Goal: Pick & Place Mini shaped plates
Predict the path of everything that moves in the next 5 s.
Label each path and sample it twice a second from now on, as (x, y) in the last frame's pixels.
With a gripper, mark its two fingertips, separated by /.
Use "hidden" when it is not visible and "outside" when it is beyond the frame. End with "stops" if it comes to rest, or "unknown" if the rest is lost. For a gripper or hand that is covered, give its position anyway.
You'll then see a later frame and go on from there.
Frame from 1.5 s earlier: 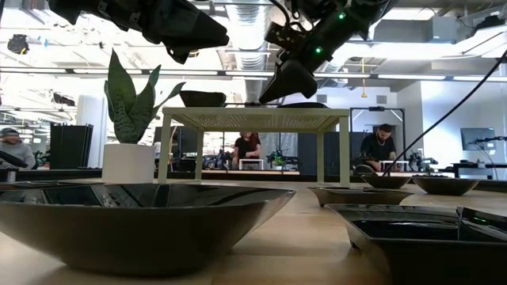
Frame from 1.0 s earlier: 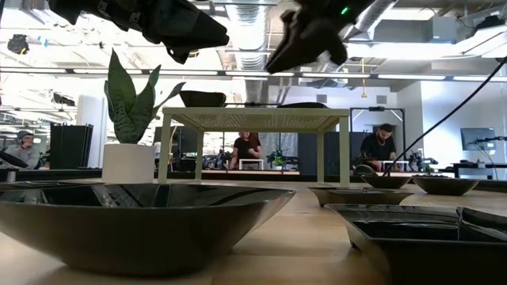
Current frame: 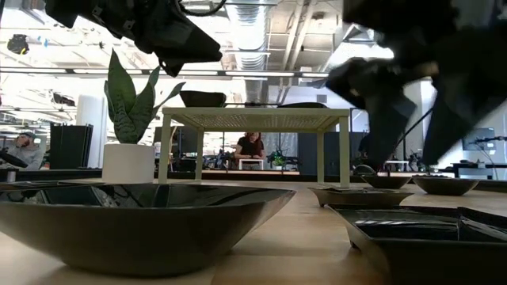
black rectangular mini plate: (360, 197) (352, 197) (343, 197) (330, 183) (295, 114) (268, 61) (269, 70) (267, 80) (260, 91) (259, 98) (261, 106)
robot's left gripper: (221, 57)/(219, 51) (222, 57)/(221, 50) (222, 57)/(221, 50) (221, 54)/(219, 48) (222, 53)/(220, 46) (223, 51)/(221, 44) (223, 50)/(221, 43) (222, 48)/(220, 40) stops
robot's right gripper: (421, 163)/(376, 163) (394, 221)/(370, 212) (362, 178)/(343, 171) (357, 207)/(347, 202) (313, 139)/(313, 139) (269, 65)/(269, 64) (292, 44)/(292, 44) (268, 83)/(268, 83) (265, 91)/(265, 91) (265, 98)/(264, 97) (262, 96)/(261, 93)

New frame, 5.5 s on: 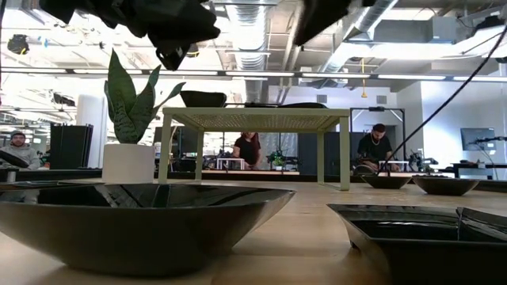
black rectangular mini plate: (40, 189) (40, 189) (40, 189) (40, 189) (41, 189) (48, 187) (89, 170) (178, 136) (246, 89) (257, 88) (254, 97)
robot's left gripper: (219, 33)/(216, 23) outside (160, 88)/(151, 78) (16, 171)/outside (30, 191)/(6, 193) (32, 189)/(27, 189) (95, 149)/(95, 149) (193, 108)/(193, 108) (268, 57)/(268, 57) (257, 80)/(257, 80) (255, 88)/(256, 88)
robot's right gripper: (299, 49)/(296, 48) (344, 60)/(341, 61) (351, 51)/(348, 52) (346, 58)/(344, 60) stops

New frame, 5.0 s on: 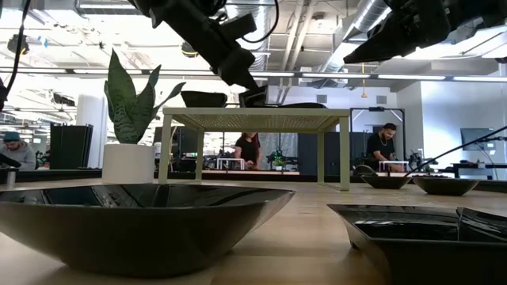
robot's left gripper: (255, 88)/(256, 88) (256, 85)/(257, 85) (273, 77)/(274, 75) (278, 22)/(277, 18) (278, 41)/(279, 36) (276, 54)/(277, 49) (271, 65)/(272, 61) (265, 77)/(266, 74) (268, 73)/(269, 70) (268, 73)/(269, 69) (271, 70)/(271, 66)
robot's right gripper: (346, 58)/(344, 59) (347, 60)/(345, 62) (347, 61)/(345, 62) (352, 54)/(348, 57) (378, 61)/(371, 67) outside outside outside outside outside outside

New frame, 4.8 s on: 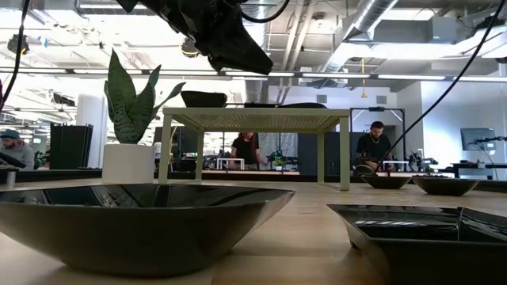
black rectangular mini plate: hidden hidden hidden hidden hidden hidden hidden (323, 64) (269, 77) stops
robot's left gripper: (270, 71)/(270, 68) (271, 69)/(272, 66) (271, 69)/(272, 65) (271, 69)/(272, 65) (271, 69)/(272, 65) (271, 59)/(272, 55) (255, 7)/outside (217, 32)/(217, 24) (195, 52)/(195, 44) (196, 53)/(196, 44) (199, 55)/(199, 47)
robot's right gripper: outside outside outside outside outside outside outside (324, 69)/(324, 69) (270, 79)/(270, 79) (267, 84)/(267, 84) (266, 80)/(266, 79)

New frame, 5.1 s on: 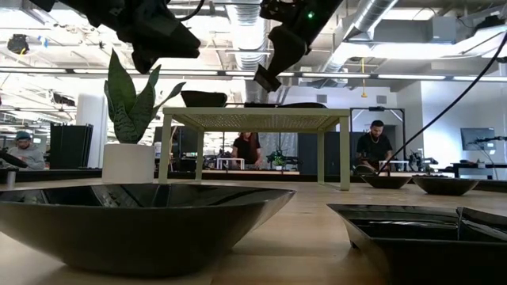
black rectangular mini plate: (267, 79) (269, 81) (262, 95) (261, 100) (256, 83) (258, 89) (256, 94) (258, 98) (254, 103) stops
robot's left gripper: (199, 55)/(199, 47) (199, 55)/(199, 47) (199, 55)/(199, 46) (200, 53)/(200, 45) (200, 52)/(201, 44) (200, 52)/(201, 44) (201, 51)/(201, 43) (201, 50)/(202, 41) (201, 50)/(202, 41) (201, 50)/(202, 41) (196, 36)/(196, 26)
robot's right gripper: (266, 79)/(266, 79) (268, 80)/(268, 80) (263, 93)/(263, 93) (263, 103)/(263, 103) (257, 87)/(257, 87) (255, 90)/(255, 89) (254, 94)/(255, 94) (256, 97)/(257, 97) (256, 97)/(258, 96) (248, 83)/(250, 83) (292, 32)/(292, 33)

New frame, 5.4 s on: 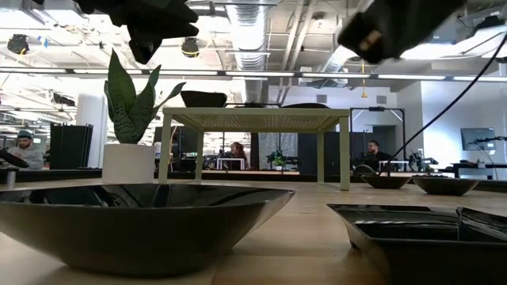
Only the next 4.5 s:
black rectangular mini plate: (432, 241) (432, 241) (426, 241) (423, 242) (426, 241) (430, 235) (409, 207) (327, 129) (256, 67) (249, 82)
robot's left gripper: (198, 33)/(197, 22) (199, 31)/(198, 20) (201, 27)/(200, 16) (203, 21)/(202, 10) (203, 20)/(203, 9) (203, 18)/(203, 7) (203, 18)/(203, 7) (204, 16)/(203, 4) (212, 16)/(212, 5) (212, 16)/(212, 5)
robot's right gripper: (398, 51)/(385, 61) (434, 124)/(413, 142) (426, 183)/(407, 198) (407, 179)/(390, 194) (416, 219)/(399, 230) (422, 231)/(409, 239) (374, 175)/(371, 177) (270, 60)/(270, 61) (261, 65)/(261, 66) (253, 92)/(253, 92)

